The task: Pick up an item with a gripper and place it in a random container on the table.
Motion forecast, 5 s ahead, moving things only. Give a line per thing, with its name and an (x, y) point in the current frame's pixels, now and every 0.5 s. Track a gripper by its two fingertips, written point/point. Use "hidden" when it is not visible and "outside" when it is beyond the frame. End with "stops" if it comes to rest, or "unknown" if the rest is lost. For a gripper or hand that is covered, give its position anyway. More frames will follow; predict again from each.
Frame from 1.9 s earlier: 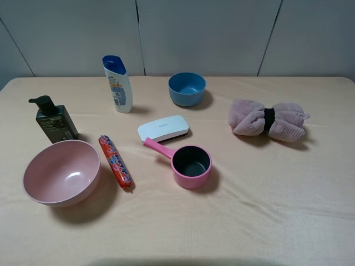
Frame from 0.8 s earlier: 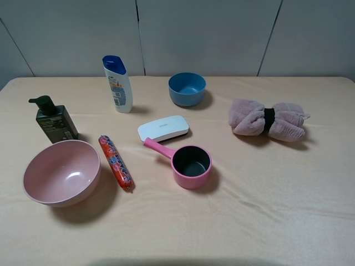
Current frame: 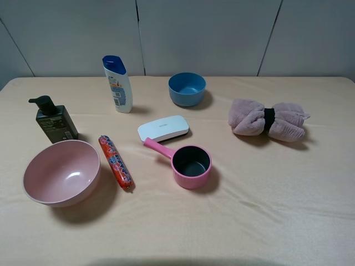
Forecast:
black robot gripper: outside outside outside outside (120, 87)/(121, 84) (134, 98)/(134, 95) (156, 117)/(156, 114) (165, 123)/(163, 118) (168, 132)/(163, 119) (171, 141)/(163, 121) (172, 146)/(163, 122)

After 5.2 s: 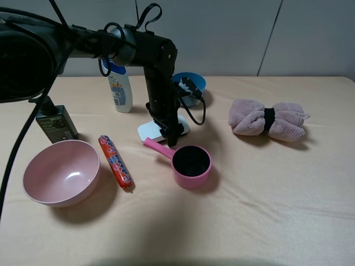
white glasses case: (164, 129) (164, 129) (164, 128) (166, 117) (167, 107) (165, 88) (145, 89) (118, 103) (90, 121) (59, 140) (48, 148)
black robot gripper: (172, 146)/(163, 122) (171, 141)/(165, 126) (171, 140)/(165, 125) (174, 128)/(167, 113) (176, 119)/(168, 104) (175, 100)/(166, 86) (157, 100)/(147, 86) (133, 117)/(121, 100) (106, 136)/(93, 117) (78, 156)/(64, 135) (68, 162)/(52, 144)

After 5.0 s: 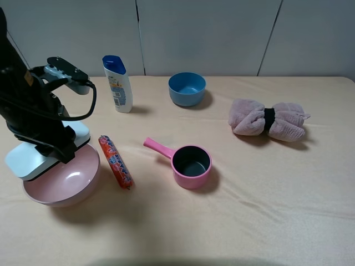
white glasses case: (48, 148) (55, 153) (56, 158) (55, 161) (57, 164) (63, 172) (65, 175) stops
black robot gripper: (68, 162)/(52, 144) (74, 165)/(57, 150) (77, 168)/(58, 154) (76, 170)/(58, 156) (77, 171)/(57, 156) (79, 174)/(57, 154) (78, 158)/(56, 138) (58, 141)/(42, 118) outside outside outside

